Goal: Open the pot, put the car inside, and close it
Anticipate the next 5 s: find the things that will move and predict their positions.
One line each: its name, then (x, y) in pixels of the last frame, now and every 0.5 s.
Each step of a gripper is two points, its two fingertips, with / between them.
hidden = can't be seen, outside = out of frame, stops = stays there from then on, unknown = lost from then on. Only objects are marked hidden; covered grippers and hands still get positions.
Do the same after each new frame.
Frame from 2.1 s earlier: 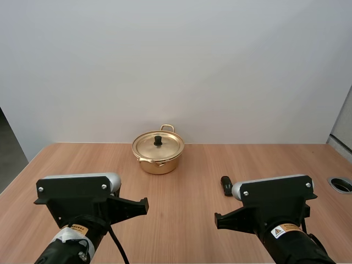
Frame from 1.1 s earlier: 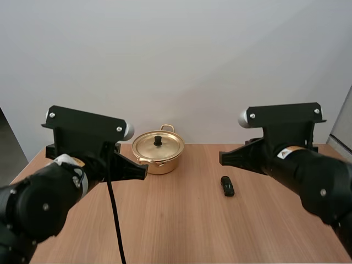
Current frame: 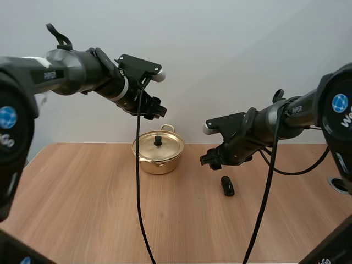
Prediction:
gold pot lid with black knob: (158, 145) (158, 145) (158, 145) (158, 142) (157, 136) (156, 107) (149, 60) (143, 14) (115, 0) (128, 3) (152, 70)
black toy car: (227, 186) (227, 186) (227, 186) (227, 186) (227, 186) (223, 181) (202, 157) (180, 133) (162, 152) (157, 155) (156, 155)
robot's left gripper: (141, 107)/(160, 115) (155, 137)/(171, 143) (154, 139)/(170, 145) (158, 140)/(164, 142) (160, 132)/(166, 134) (159, 101)/(166, 104) (152, 52)/(161, 56) outside outside outside (153, 59)/(162, 62)
robot's right gripper: (211, 165)/(233, 160) (205, 164)/(226, 159) (205, 165)/(226, 161) (213, 170)/(235, 167) (214, 184)/(235, 181) (218, 189)/(233, 187) (222, 171)/(233, 170) (181, 130)/(190, 127) (158, 153)/(167, 149) (172, 133)/(173, 133) (231, 113)/(231, 113)

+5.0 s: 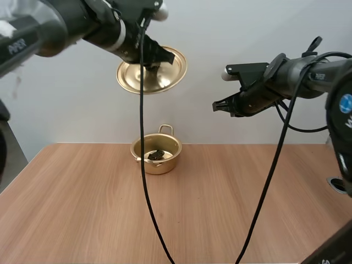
gold pot lid with black knob: (152, 70) (158, 109) (158, 133) (156, 141) (156, 145) stops
robot's left gripper: (153, 59)/(162, 62) (161, 106)/(168, 109) (159, 128)/(166, 130) (157, 134)/(164, 137) (153, 129)/(166, 134) (145, 94)/(146, 94) (136, 96)/(136, 96) (117, 130)/(117, 130) (114, 185)/(114, 185) (111, 181)/(112, 181) (111, 185)/(111, 185)
robot's right gripper: (231, 113)/(231, 113) (237, 117)/(237, 117) (237, 118)/(237, 118) (236, 119)/(236, 119) (235, 118)/(235, 118) (236, 97)/(236, 97) (246, 113)/(246, 113) (212, 163)/(212, 163) (220, 162)/(220, 162) (232, 171)/(232, 171) (248, 179)/(248, 179)

